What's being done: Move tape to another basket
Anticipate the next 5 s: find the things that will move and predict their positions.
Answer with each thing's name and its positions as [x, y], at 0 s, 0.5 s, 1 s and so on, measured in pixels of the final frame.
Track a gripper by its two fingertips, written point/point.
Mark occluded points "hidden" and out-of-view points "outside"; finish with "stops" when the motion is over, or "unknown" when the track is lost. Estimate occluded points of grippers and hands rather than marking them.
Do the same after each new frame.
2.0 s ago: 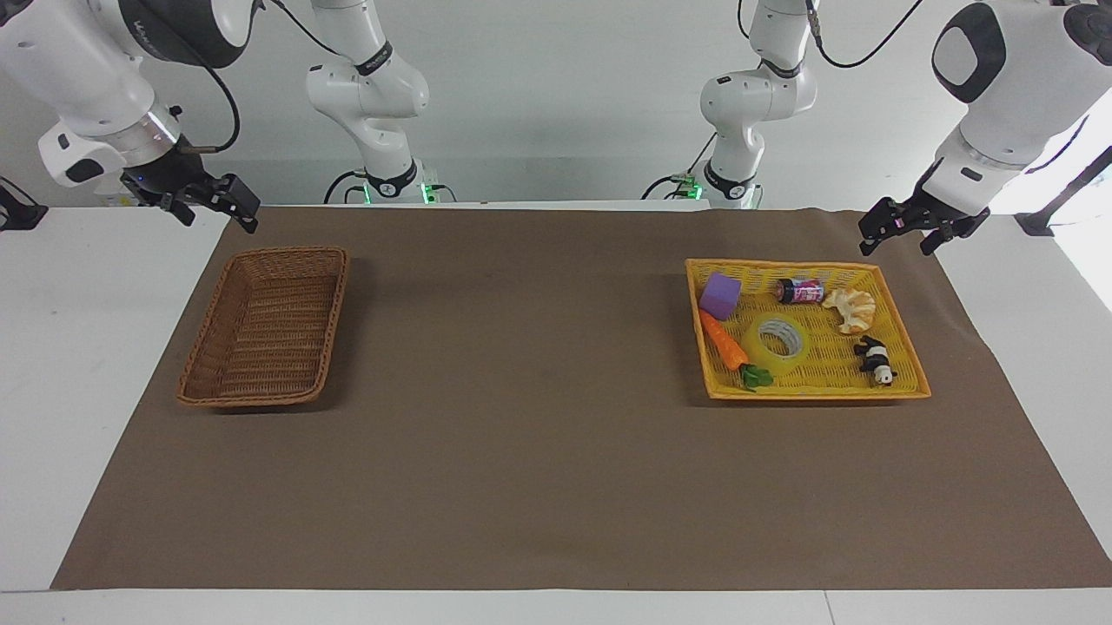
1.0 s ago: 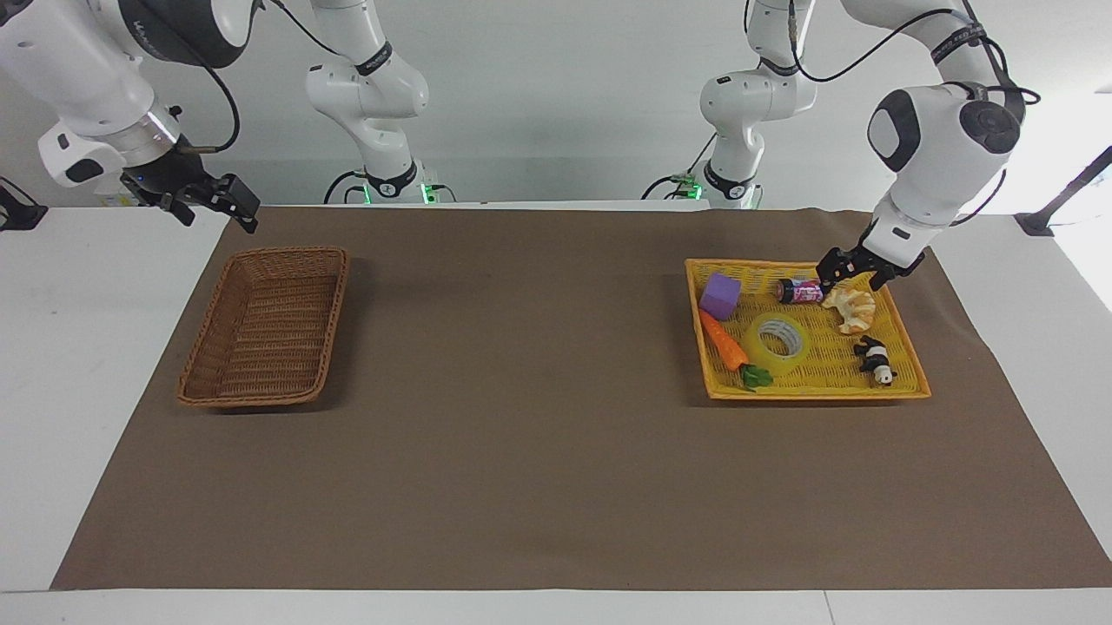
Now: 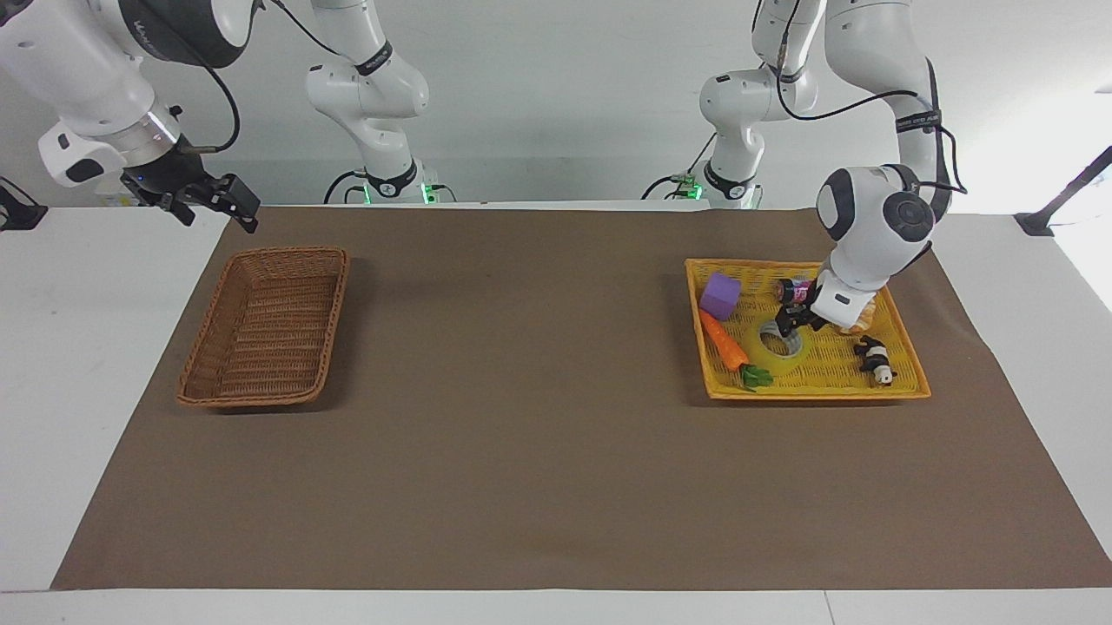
yellow tape roll: [777, 344] [772, 337] [798, 320] [655, 311] [605, 291] stops
robot's left gripper: [786, 335]/[816, 329] [786, 335]/[797, 333] [811, 325]/[822, 322] [669, 315]/[678, 313] [619, 295]/[629, 294] stops
robot's right gripper: [192, 220]/[251, 227] [192, 220]/[251, 227] [192, 220]/[251, 227] [192, 220]/[251, 227] [238, 223]/[295, 218] [340, 240]/[385, 209] [486, 287]/[518, 248] [541, 296]/[568, 268] [566, 291]/[594, 267] [572, 287]/[601, 264] [580, 287]/[598, 271]

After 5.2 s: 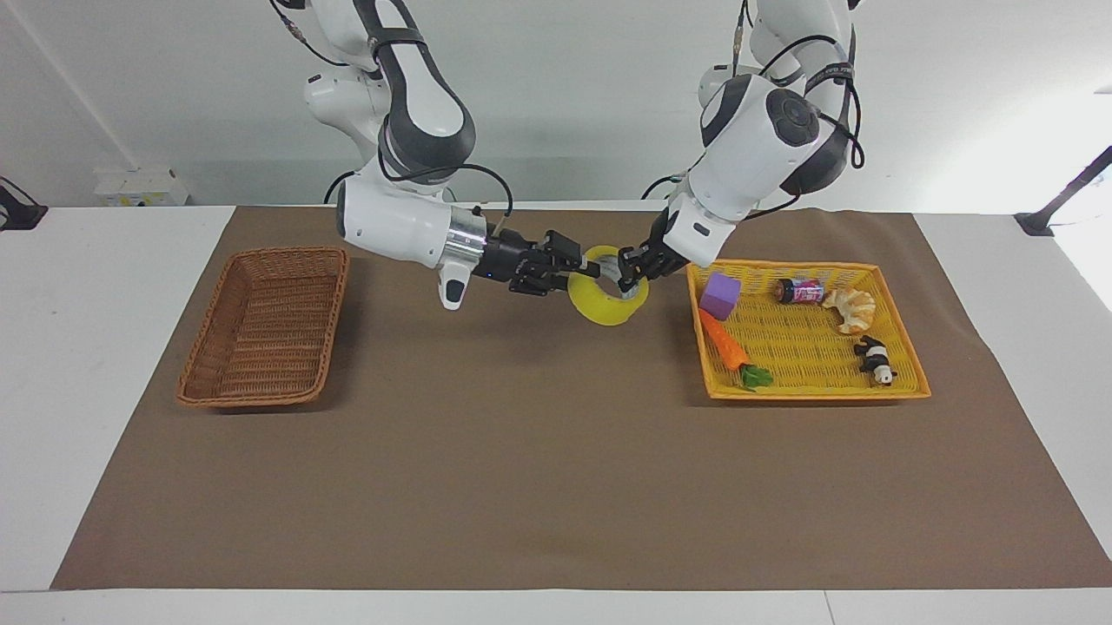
yellow tape roll: [606, 285] [605, 286] [529, 299] [391, 299] [290, 295] [284, 304] [285, 310] [285, 314] [282, 319] stops
robot's left gripper: [624, 288]/[634, 286] [620, 276]/[644, 274] [732, 234]/[780, 230] [875, 246]/[920, 240] [873, 246]/[918, 241] [872, 246]/[918, 241] [883, 253]/[930, 247] [882, 245]/[937, 238] [889, 240]/[947, 236] [879, 242]/[938, 240] [868, 246]/[926, 246]
robot's right gripper: [580, 287]/[597, 272] [578, 287]/[595, 272] [518, 299]/[533, 283] [356, 304]/[365, 291] [260, 289]/[266, 277] [264, 300]/[273, 289] [267, 309]/[277, 296] [264, 311]/[277, 296] [247, 317]/[271, 292] [235, 293]/[278, 265] [226, 241]/[286, 227]

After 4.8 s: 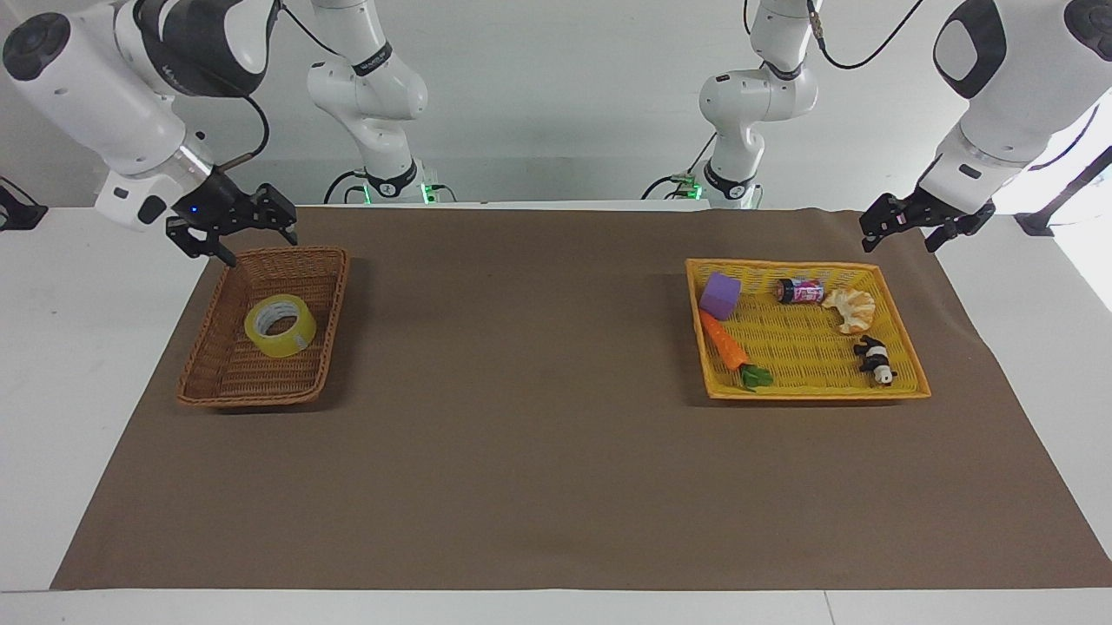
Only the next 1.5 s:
robot's right gripper: [236, 262]/[292, 242] [206, 215]/[270, 212] [215, 222]/[279, 219] [207, 222]/[271, 221]

